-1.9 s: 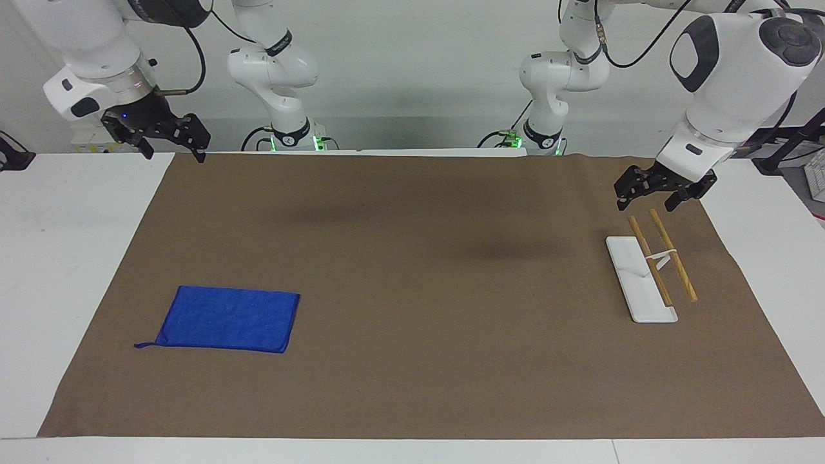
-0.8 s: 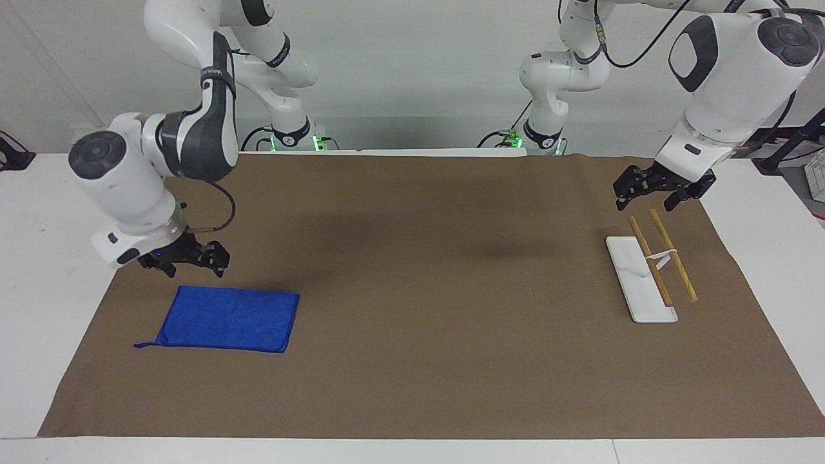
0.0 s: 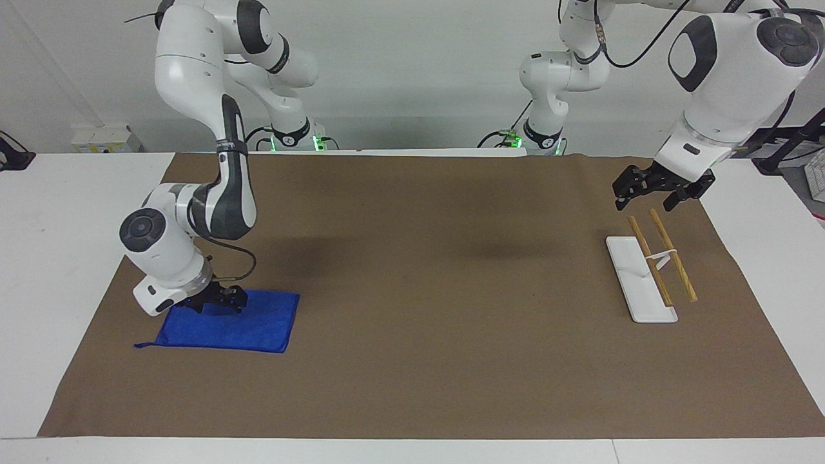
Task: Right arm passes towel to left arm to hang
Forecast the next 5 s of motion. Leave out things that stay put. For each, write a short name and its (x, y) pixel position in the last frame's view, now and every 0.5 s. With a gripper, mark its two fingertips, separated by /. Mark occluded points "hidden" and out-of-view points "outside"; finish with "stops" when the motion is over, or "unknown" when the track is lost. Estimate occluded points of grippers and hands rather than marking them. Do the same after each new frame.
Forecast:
blue towel: (228, 318) (228, 318) (228, 319) (229, 318) (243, 304) (306, 265) (378, 235) (422, 224) (453, 215) (473, 215) (473, 215)
robot's left gripper: (622, 207)/(666, 207) (622, 207)/(666, 207) (621, 207)/(665, 207) (620, 207)/(664, 207) (620, 207)/(663, 207) (616, 207)/(659, 208) (620, 216)/(664, 212) (588, 228)/(607, 205) (561, 243)/(565, 215) (508, 239)/(517, 212) (500, 248)/(507, 223)
robot's right gripper: (203, 310)/(239, 310) (206, 317)/(242, 317) (209, 317)/(244, 317) (224, 319)/(231, 319) (231, 299)/(234, 299) (289, 258)/(292, 258) (363, 227)/(364, 228) (408, 224)/(409, 225) (441, 208)/(442, 209) (463, 208)/(464, 209) (462, 209)/(463, 210)

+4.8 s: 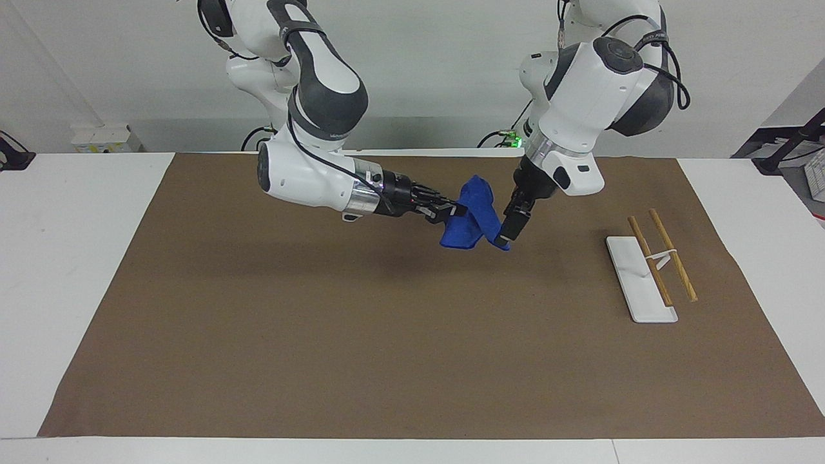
blue towel: (473, 215) (472, 215) (472, 216) (475, 222) (506, 264) (567, 278) (624, 280) (645, 271) (623, 252) (656, 267) (684, 272)
robot's left gripper: (501, 244)/(509, 218) (497, 253)/(502, 230) (491, 244)/(492, 241) (491, 243)/(492, 242) (498, 245)/(498, 245) (578, 267)/(578, 266) (671, 267)/(672, 266) (689, 251)/(690, 251) (639, 239)/(639, 238) (700, 255)/(700, 254) (744, 257)/(745, 257)
robot's right gripper: (462, 208)/(463, 210) (462, 209)/(463, 210) (462, 211)/(463, 212) (460, 208)/(466, 214) (412, 229)/(441, 233) (297, 270)/(337, 273) (182, 199)/(231, 203) (128, 141)/(181, 145) (138, 151)/(190, 154) stops

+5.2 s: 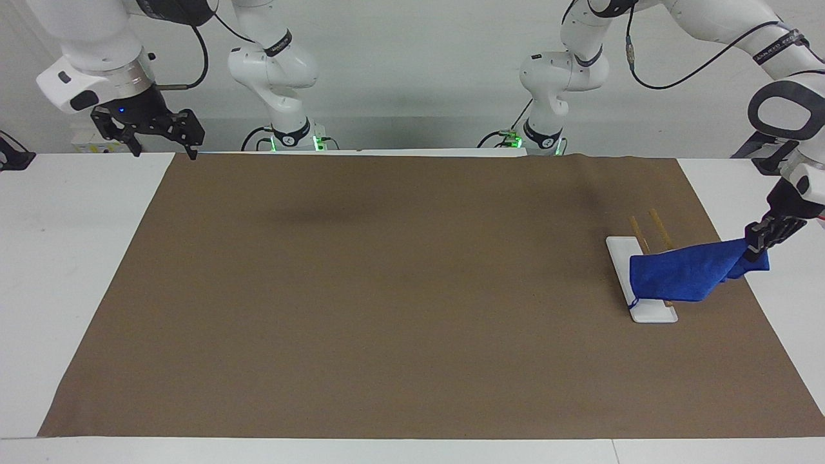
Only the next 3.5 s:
blue towel: (691, 272) (661, 287) stops
robot's left gripper: (752, 258)/(753, 257) (746, 260)/(763, 256) (738, 258)/(772, 251) (686, 252)/(724, 245) (651, 213)/(692, 207) stops

